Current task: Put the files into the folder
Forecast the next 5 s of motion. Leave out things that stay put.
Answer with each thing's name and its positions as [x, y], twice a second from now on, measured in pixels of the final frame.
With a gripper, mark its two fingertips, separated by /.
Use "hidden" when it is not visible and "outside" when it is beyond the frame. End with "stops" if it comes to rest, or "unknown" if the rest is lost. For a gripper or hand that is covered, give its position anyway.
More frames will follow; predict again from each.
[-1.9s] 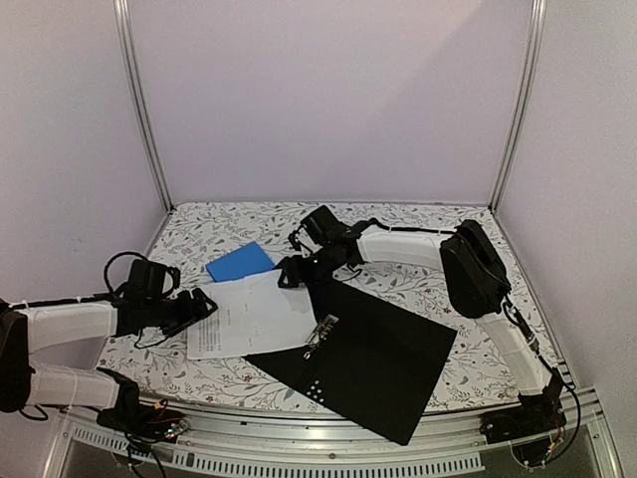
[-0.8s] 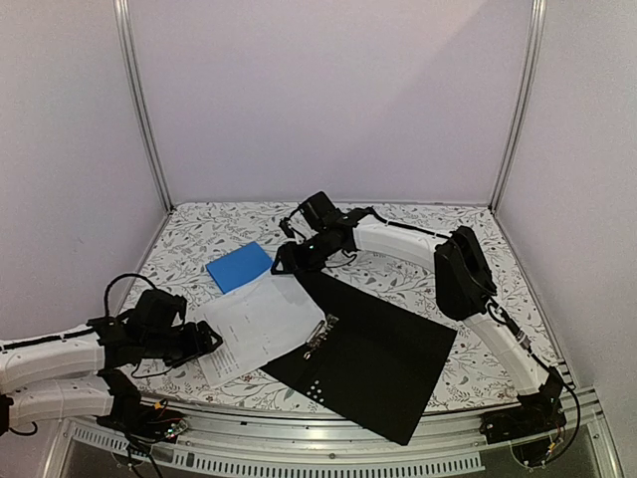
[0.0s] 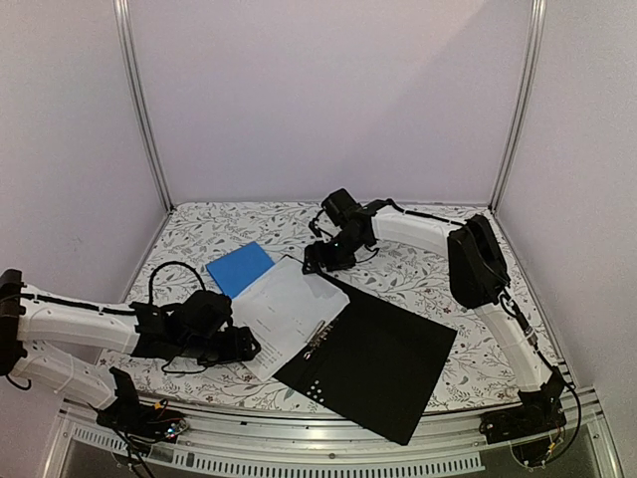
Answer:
robot's left gripper: [232, 353]/[260, 348] [234, 344]/[269, 342] [213, 309]/[251, 312] [221, 281]/[255, 283] [232, 300]/[262, 301] [238, 303]/[268, 305] [231, 303]/[264, 306] [236, 304]/[268, 310] [235, 316]/[267, 322] [236, 318]/[268, 325] [238, 289]/[273, 298]
robot's right gripper: [303, 272]/[326, 269] [317, 269]/[342, 264] [330, 273]/[355, 267] [329, 282]/[355, 274] [328, 285]/[354, 278] [327, 286]/[353, 280] [327, 289]/[353, 282] [327, 294]/[352, 287] stops

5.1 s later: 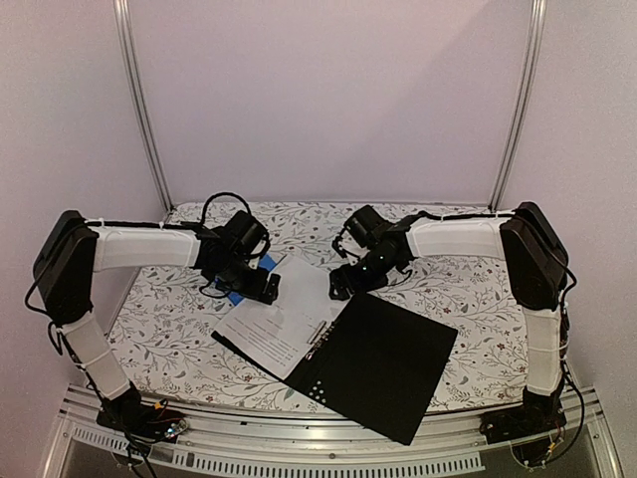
white printed paper sheets: [286, 315] [286, 315] [286, 315] [286, 316] [286, 316] [286, 316] [286, 316] [286, 316] [295, 311] [315, 302] [326, 291]
open black folder with metal clip: [340, 342] [340, 342] [340, 342] [340, 342] [340, 342] [340, 342] [340, 342] [341, 342] [349, 340] [364, 339] [354, 341]
robot's left gripper: [241, 287]/[276, 296] [244, 291]/[278, 301] [244, 294]/[277, 304] [243, 299]/[276, 309] [243, 296]/[277, 306] [243, 275]/[278, 284] [216, 333]/[253, 333] [211, 355]/[249, 352] [232, 343]/[269, 338] [252, 325]/[288, 320] [267, 300]/[302, 295]
robot's right gripper: [330, 297]/[356, 289] [331, 299]/[358, 291] [325, 295]/[351, 288] [325, 298]/[350, 289] [335, 295]/[361, 284] [341, 308]/[367, 294] [362, 302]/[392, 287] [364, 298]/[393, 288] [369, 309]/[398, 300] [387, 315]/[416, 307] [394, 326]/[422, 323]

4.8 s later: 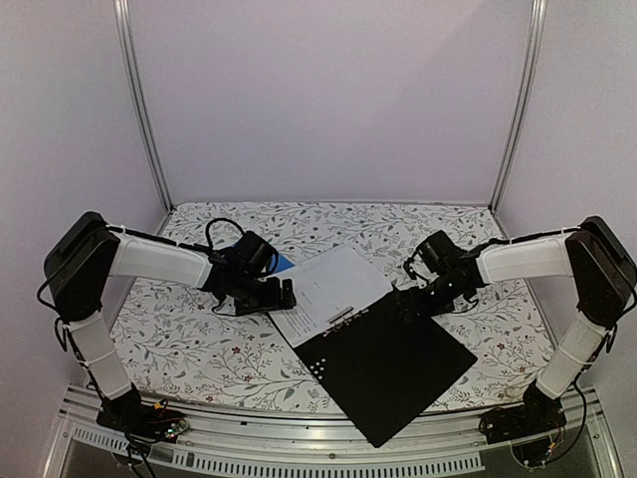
open black folder with metal clip: [362, 339] [342, 344] stops
robot's left gripper: [261, 308]/[296, 303] [267, 296]/[301, 292] [251, 284]/[285, 282] [263, 292]/[294, 291] [279, 300]/[308, 295] [289, 307]/[316, 302] [294, 314]/[322, 309] [293, 327]/[321, 322] [298, 328]/[326, 322] [313, 322]/[340, 316] [337, 315]/[362, 310]
robot's right gripper: [395, 320]/[424, 314] [381, 346]/[409, 343] [383, 338]/[415, 332] [351, 302]/[380, 293] [344, 302]/[371, 296] stops

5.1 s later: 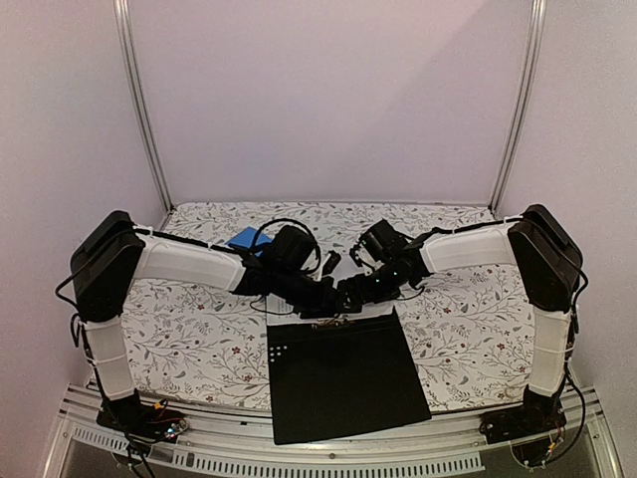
robot's left gripper: [336, 315]/[362, 310] [322, 308]/[349, 307] [313, 309]/[339, 305] [306, 310]/[331, 302] stops
robot's right gripper: [344, 303]/[370, 298] [344, 303]/[370, 298] [344, 303]/[370, 298] [344, 303]/[370, 298] [346, 302]/[372, 297] [345, 285]/[363, 281] [334, 307]/[348, 304] [331, 312]/[339, 310] [333, 312]/[339, 311] [339, 311]/[339, 311] [343, 312]/[343, 312]

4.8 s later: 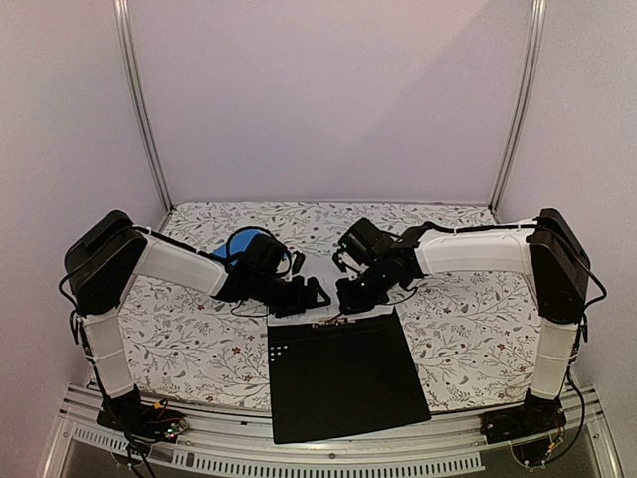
robot's left gripper: [306, 310]/[330, 302] [306, 310]/[330, 303] [304, 309]/[329, 302] [304, 309]/[328, 303] [302, 309]/[328, 303] [306, 310]/[331, 304] [310, 295]/[332, 301] [311, 306]/[323, 328] [318, 312]/[324, 333] [324, 315]/[326, 327] [324, 316]/[326, 324]

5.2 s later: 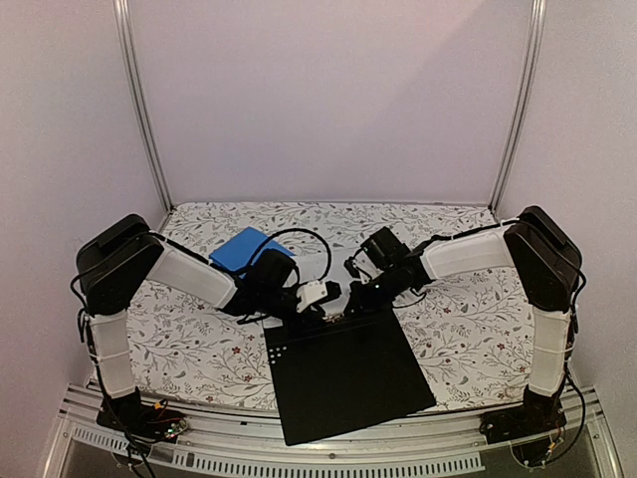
robot's left gripper: [323, 316]/[325, 324] [323, 315]/[325, 322] [326, 315]/[328, 322] [326, 315]/[329, 323] [322, 309]/[327, 323] [311, 271]/[329, 303] [246, 285]/[277, 289] [256, 295]/[278, 288] [268, 301]/[285, 290] [269, 323]/[282, 313] [277, 321]/[281, 317]
robot's right gripper: [347, 317]/[347, 317] [348, 318]/[348, 318] [350, 317]/[350, 317] [351, 317]/[351, 317] [356, 310]/[370, 309] [376, 311]/[400, 308] [373, 313]/[399, 310] [365, 329]/[388, 327] [354, 324]/[374, 323] [349, 322]/[368, 322] [347, 321]/[366, 320]

